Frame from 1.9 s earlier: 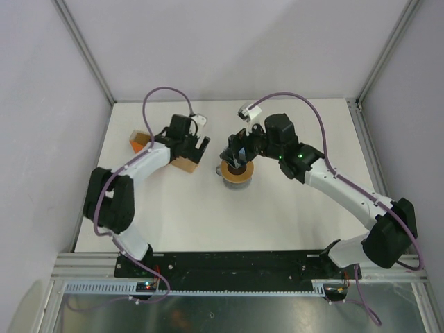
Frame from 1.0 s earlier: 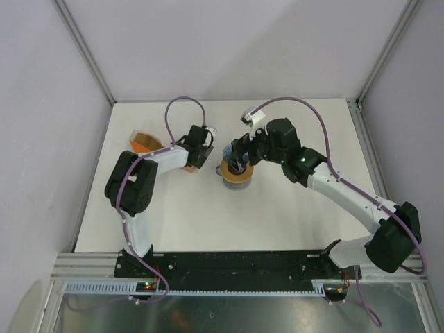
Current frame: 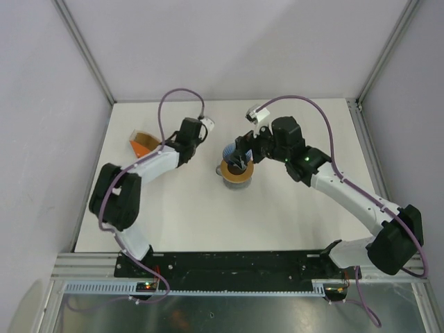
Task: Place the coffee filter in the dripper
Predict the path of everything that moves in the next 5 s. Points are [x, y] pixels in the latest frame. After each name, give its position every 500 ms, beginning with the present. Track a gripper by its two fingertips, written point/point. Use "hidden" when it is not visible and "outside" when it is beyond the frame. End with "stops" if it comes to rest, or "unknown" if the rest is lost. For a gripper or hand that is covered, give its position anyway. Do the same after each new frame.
brown paper coffee filter: hidden [198, 99] [236, 129] [242, 147] [240, 146] [240, 146] [239, 148] [238, 151] [237, 152] [237, 151] [233, 153]
robot's left gripper: [183, 143]/[183, 143] [193, 103]/[193, 103] [231, 131]/[231, 131] [239, 147]/[239, 147] [235, 145]/[235, 145] [235, 146]/[235, 146] [235, 148]/[235, 148] [234, 150]/[234, 150] [234, 152]/[234, 152] [233, 148]/[233, 148] [227, 138]/[233, 148]
robot's right gripper: [230, 156]/[247, 142] [250, 137]/[270, 127] [265, 133]/[286, 124] [264, 136]/[284, 125] [252, 141]/[271, 127] [243, 154]/[256, 134] [241, 170]/[248, 147] [240, 171]/[244, 149] [239, 166]/[242, 150] [239, 163]/[239, 160] [236, 157]/[236, 157]

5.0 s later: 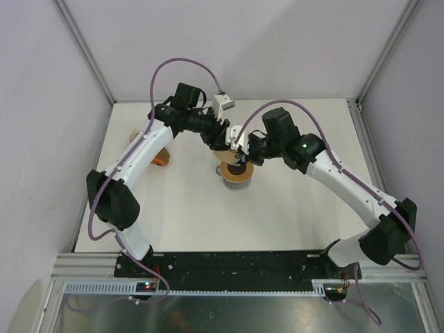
robot's left gripper: [227, 138]/[233, 148] [227, 139]/[229, 142] [225, 130]/[231, 140] [228, 137]/[233, 150] [231, 141]/[234, 151] [233, 137]/[236, 149] [231, 138]/[234, 146] [232, 146]/[232, 146] [229, 145]/[229, 145] stops

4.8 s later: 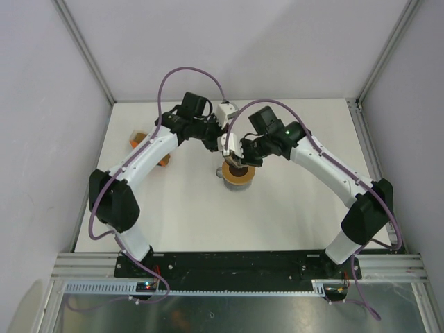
brown paper coffee filter: [237, 153] [237, 152] [237, 151] [238, 151] [237, 151] [235, 148] [235, 148] [236, 151] [241, 158] [241, 162] [240, 162]
robot's left gripper: [228, 146]/[229, 148] [227, 148]/[229, 150] [227, 147]/[229, 150] [228, 146]/[230, 150] [224, 143]/[228, 148] [219, 137]/[226, 147] [218, 137]/[225, 146] [208, 136]/[218, 145] [205, 114]/[215, 125] [203, 111]/[213, 123] [202, 113]/[213, 124]
robot's right gripper: [238, 164]/[238, 164] [238, 167]/[238, 162] [240, 156]/[239, 143] [235, 147]/[235, 147] [237, 160]/[237, 160] [234, 156]/[234, 156] [231, 155]/[231, 155] [227, 153]/[227, 153] [239, 172]/[239, 172] [236, 168]/[236, 168] [235, 168]/[235, 168]

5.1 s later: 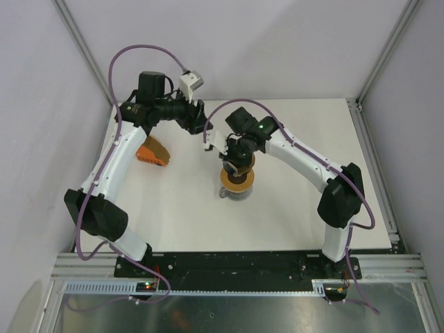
robot's left gripper: [202, 115]/[213, 126] [206, 119]/[215, 129] [212, 131]/[219, 138] [204, 147]/[208, 155] [217, 160]/[215, 181] [219, 162]/[216, 183] [220, 162]/[217, 183] [222, 170]/[217, 192] [228, 168]/[224, 190] [227, 166]/[226, 179] [226, 170]/[226, 174]
robot's right gripper: [235, 167]/[235, 167] [235, 167]/[235, 167] [238, 175]/[238, 175] [237, 169]/[237, 169] [235, 172]/[235, 172] [235, 173]/[235, 173] [237, 174]/[237, 174] [233, 174]/[233, 174] stops

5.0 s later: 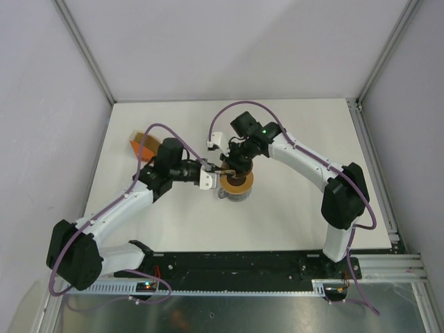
robot's left gripper: [226, 171]/[226, 174] [226, 174]/[226, 174] [226, 174]/[226, 174] [227, 168]/[226, 178] [226, 161]/[226, 176] [224, 166]/[224, 174] [223, 164]/[222, 173] [223, 158]/[223, 175] [222, 151]/[222, 177] [216, 147]/[219, 173] [204, 143]/[212, 167]
robot's right gripper: [232, 173]/[232, 173] [231, 168]/[231, 168] [236, 158]/[237, 155] [246, 150]/[253, 142] [246, 151]/[250, 147] [247, 155]/[247, 155] [245, 155]/[246, 154] [243, 155]/[247, 150] [241, 151]/[250, 142] [238, 150]/[238, 150] [233, 169]/[233, 169]

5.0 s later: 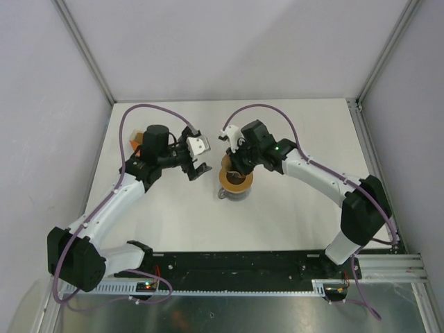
brown paper coffee filter: [236, 163] [231, 163] [226, 163] stops
blue dripper with wooden collar on glass server: [236, 177] [231, 176] [226, 176] stops
robot's left gripper: [203, 144]/[212, 167] [202, 147]/[216, 165] [196, 145]/[210, 161] [198, 152]/[210, 166] [199, 153]/[211, 166] [199, 153]/[211, 167] [198, 154]/[210, 167] [197, 154]/[209, 167] [196, 153]/[209, 167] [194, 143]/[208, 157] [185, 135]/[201, 149]
robot's right gripper: [232, 171]/[232, 171] [228, 174]/[228, 174] [224, 173]/[224, 173] [223, 173]/[223, 173] [219, 167]/[220, 166] [220, 164]/[222, 162] [229, 159]/[231, 157] [232, 167]/[233, 166] [229, 167]/[231, 164] [226, 157]/[229, 153] [246, 137]/[253, 132]

